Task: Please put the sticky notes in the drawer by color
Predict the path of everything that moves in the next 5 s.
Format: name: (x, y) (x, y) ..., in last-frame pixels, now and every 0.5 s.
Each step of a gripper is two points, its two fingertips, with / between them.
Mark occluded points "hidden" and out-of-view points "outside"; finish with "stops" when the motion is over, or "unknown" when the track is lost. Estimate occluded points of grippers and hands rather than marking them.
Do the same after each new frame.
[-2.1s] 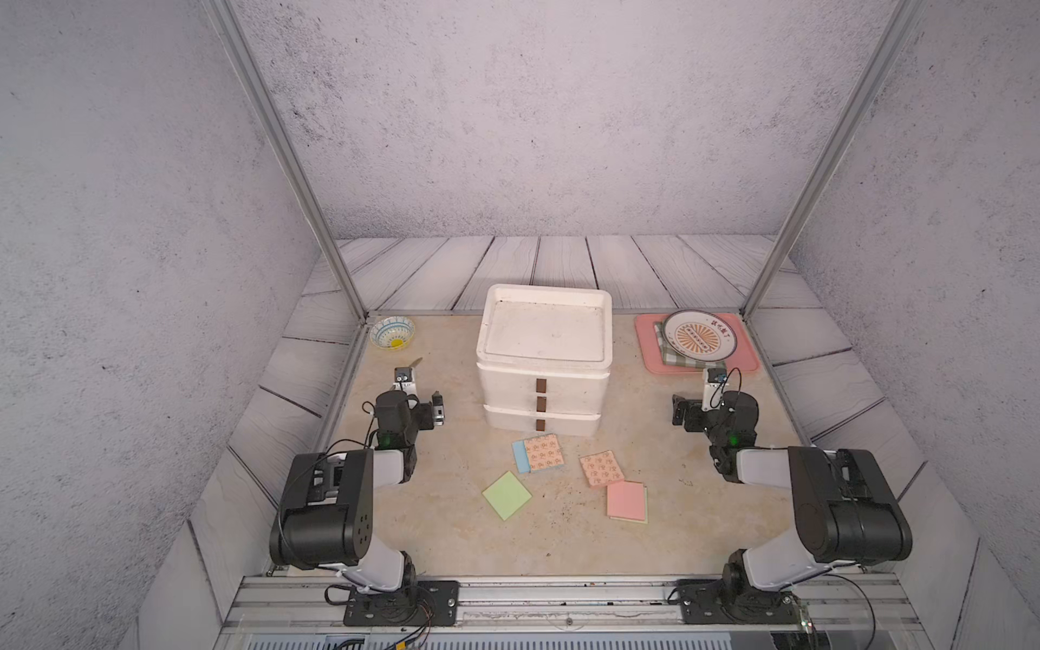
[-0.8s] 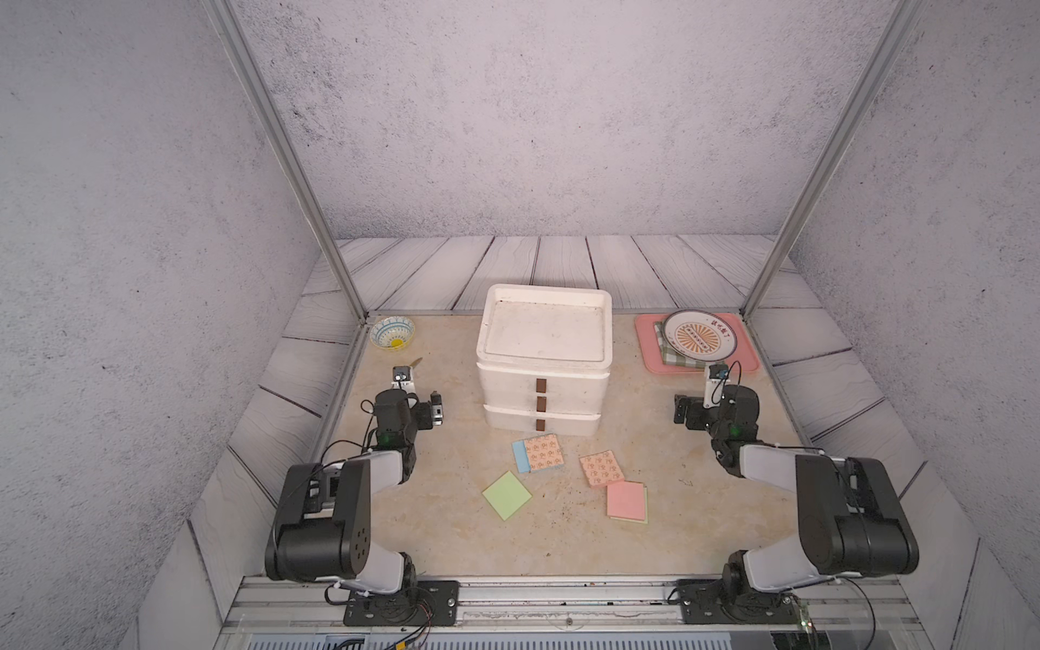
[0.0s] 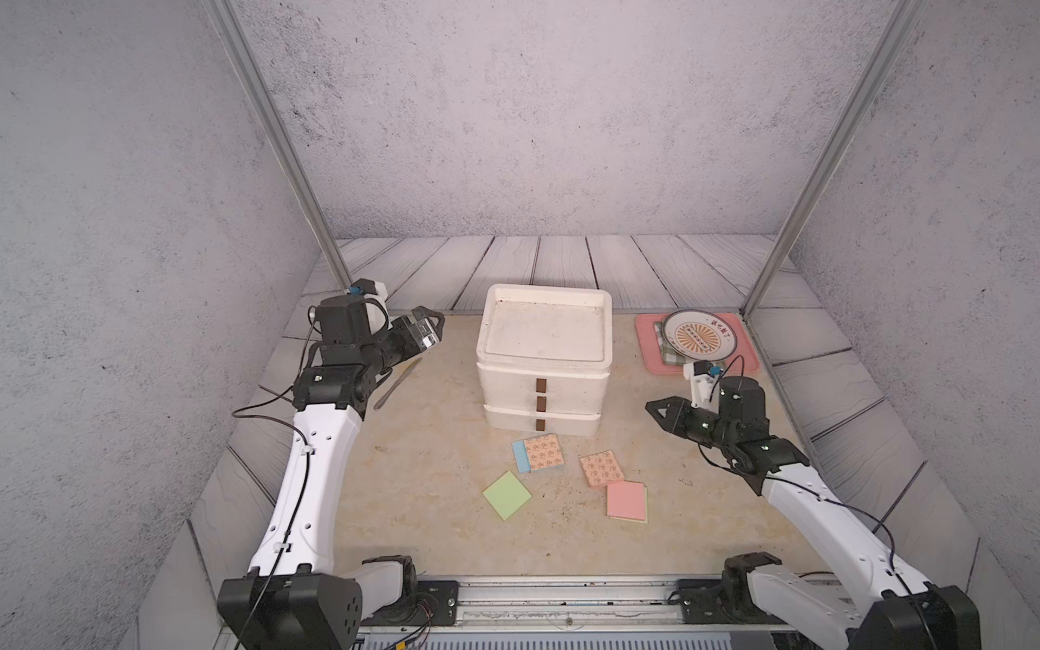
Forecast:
robot's left gripper: (408, 336)/(443, 317) (450, 358)/(473, 336) (483, 370)/(506, 351) (488, 375)/(512, 355) (475, 355)/(504, 340) (457, 384)/(489, 372) (465, 425)/(494, 413) stops
robot's right gripper: (646, 406)/(651, 408) (628, 357)/(632, 359) (609, 331)/(614, 333) (597, 294)/(602, 296) (615, 321)/(629, 323) (630, 435)/(648, 437) (581, 436)/(594, 437) (550, 427)/(566, 426) (541, 430)/(556, 427) (543, 415)/(554, 413) (555, 399)/(555, 399)

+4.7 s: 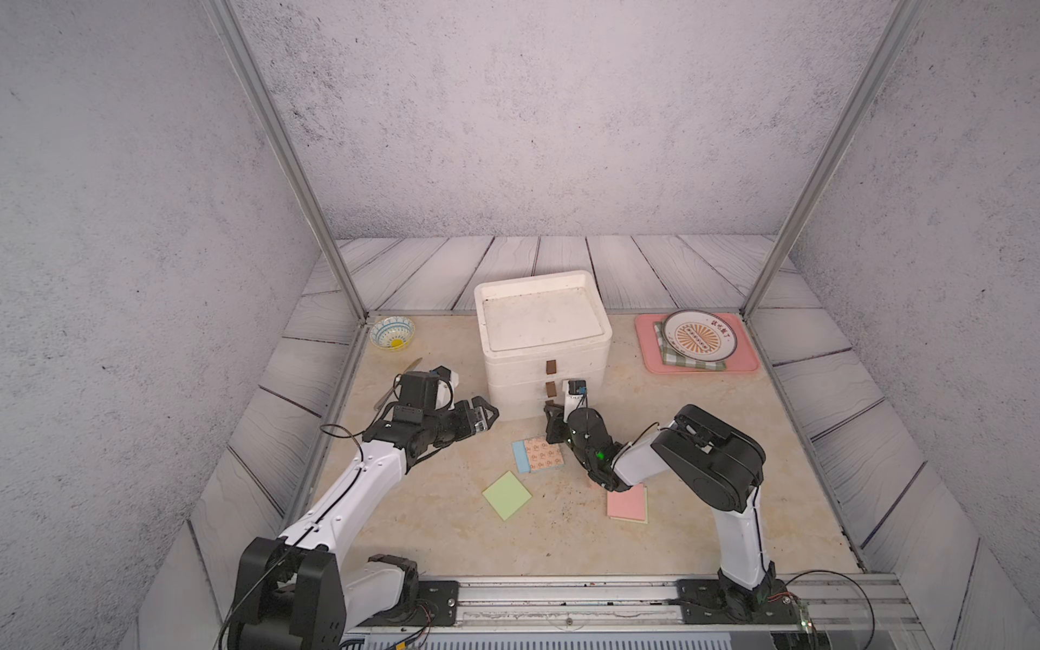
robot's left gripper: (470, 425)/(498, 413) (471, 415)/(499, 403) (465, 325)/(489, 319) (528, 314)/(551, 311) (531, 318)/(554, 315) (533, 318)/(556, 315) (533, 318)/(557, 316) (522, 333)/(549, 331) (481, 420)/(511, 418) (496, 482)/(521, 478) (547, 500)/(577, 497)
robot's right gripper: (546, 406)/(553, 406) (555, 402)/(556, 402) (552, 406)/(553, 406) (550, 406)/(551, 406) (557, 418)/(558, 418) (564, 433)/(565, 433) (579, 438)/(580, 437) (593, 444)/(611, 444) (622, 458)/(647, 467) (599, 460)/(618, 469) (600, 464)/(616, 473)

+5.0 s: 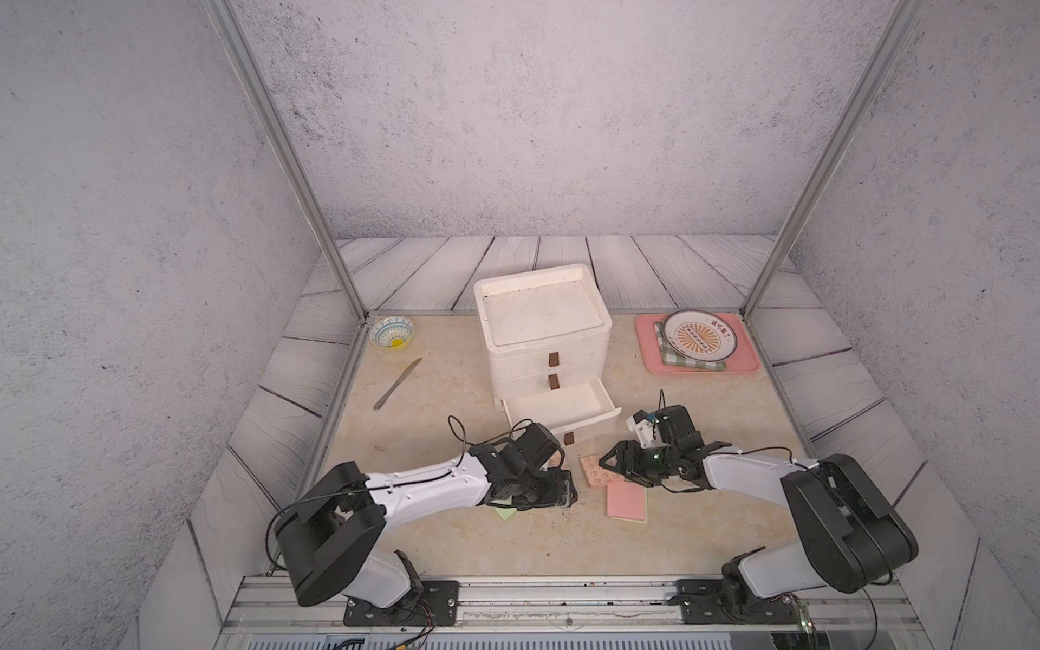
patterned pink sticky note pad: (601, 468) (603, 467) (605, 465) (606, 464) (601, 431) (574, 414) (548, 418) stops
robot's left gripper: (547, 500)/(577, 497) (574, 486)/(600, 477) (587, 481)/(606, 473) (587, 473)/(606, 465) (503, 433)/(526, 425) (472, 444)/(497, 436) (487, 446)/(513, 441) (567, 488)/(590, 489) (596, 509)/(619, 510) (604, 507)/(627, 506) (599, 499)/(620, 498)
robot's right gripper: (600, 464)/(616, 473) (599, 466)/(613, 474) (600, 466)/(610, 473) (605, 468)/(608, 470) (613, 435)/(616, 436) (587, 396)/(592, 400) (596, 416)/(612, 422) (632, 487)/(649, 493) (637, 502)/(647, 506) (630, 496)/(638, 499) (626, 495)/(633, 498)

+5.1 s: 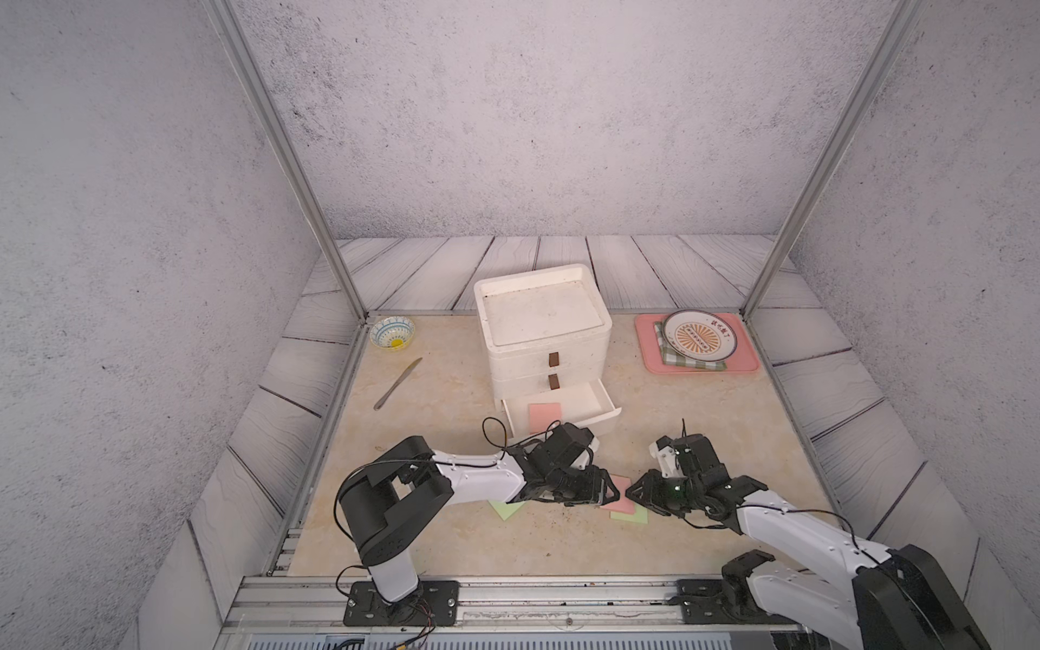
plain pink sticky note pad: (619, 494) (619, 493) (618, 491) (621, 492) (599, 463) (560, 413) stops
robot's left gripper: (600, 498)/(620, 497) (604, 493)/(617, 492) (608, 490)/(619, 489) (608, 494)/(615, 493) (603, 490)/(606, 490) (535, 411)/(538, 410) (542, 425)/(545, 423) (545, 419)/(547, 418) (545, 415)/(547, 414) (531, 422)/(551, 414) (499, 306)/(530, 302)
robot's right gripper: (625, 494)/(632, 498) (625, 496)/(632, 500) (623, 494)/(630, 498) (623, 494)/(629, 497) (627, 491)/(634, 494) (644, 482)/(651, 486) (642, 484)/(649, 488) (639, 487)/(647, 490) (638, 489)/(645, 492) (636, 488)/(643, 491) (600, 436)/(606, 438)

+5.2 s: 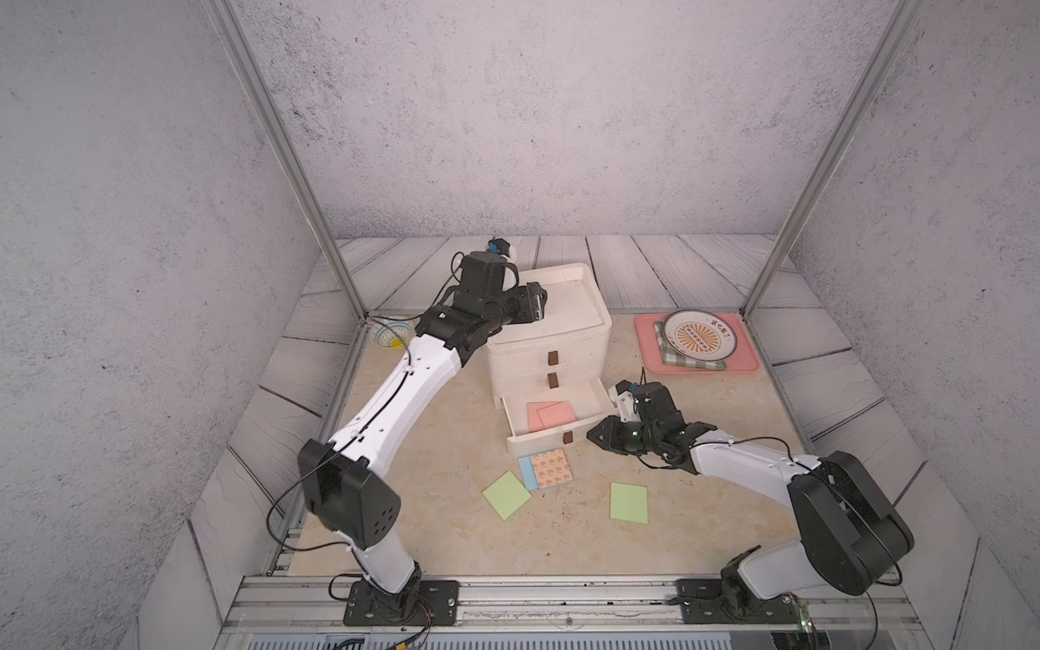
white drawer with brown handle: (561, 416) (560, 416) (556, 409) (552, 402) stops
robot's left gripper: (517, 297)/(545, 294) (534, 317)/(559, 316) (533, 322)/(558, 321) (535, 325)/(559, 324) (532, 329)/(556, 328) (528, 335)/(553, 333) stops
robot's right gripper: (587, 436)/(593, 437) (585, 437)/(591, 438) (574, 440)/(580, 441) (558, 407)/(563, 408) (554, 402)/(560, 403) (553, 406)/(568, 408) (556, 393)/(572, 394) (561, 398)/(573, 399) (546, 375)/(556, 376) stops

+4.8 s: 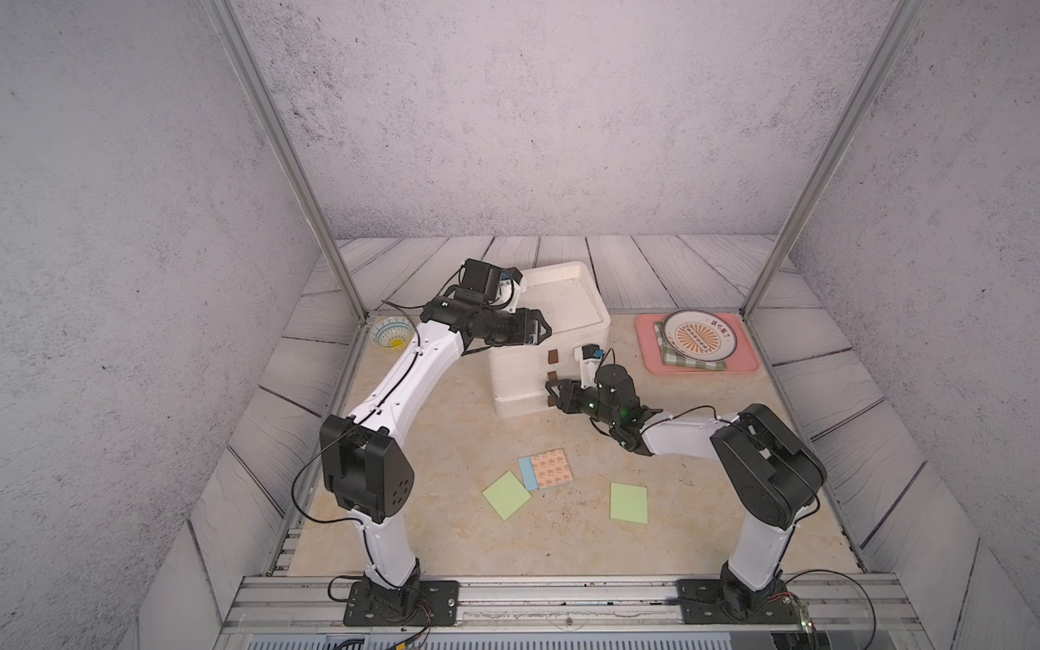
white drawer with brown handle: (551, 379) (551, 382) (559, 395) (574, 405) stops
robot's left gripper: (526, 335)/(551, 334) (526, 335)/(551, 334) (530, 334)/(554, 332) (532, 334)/(557, 331) (492, 360)/(521, 358) (463, 440)/(491, 434) (469, 447)/(495, 440) (477, 447)/(502, 440) (477, 450)/(501, 443) (482, 447)/(506, 439) (486, 449)/(510, 441)
robot's right gripper: (545, 385)/(557, 385) (550, 384)/(551, 384) (572, 419)/(573, 419) (588, 439)/(603, 439) (621, 475)/(644, 476) (623, 506)/(666, 506) (604, 507)/(647, 501) (610, 505)/(653, 501) (605, 501)/(643, 498) (608, 504)/(647, 500) (617, 510)/(649, 506)

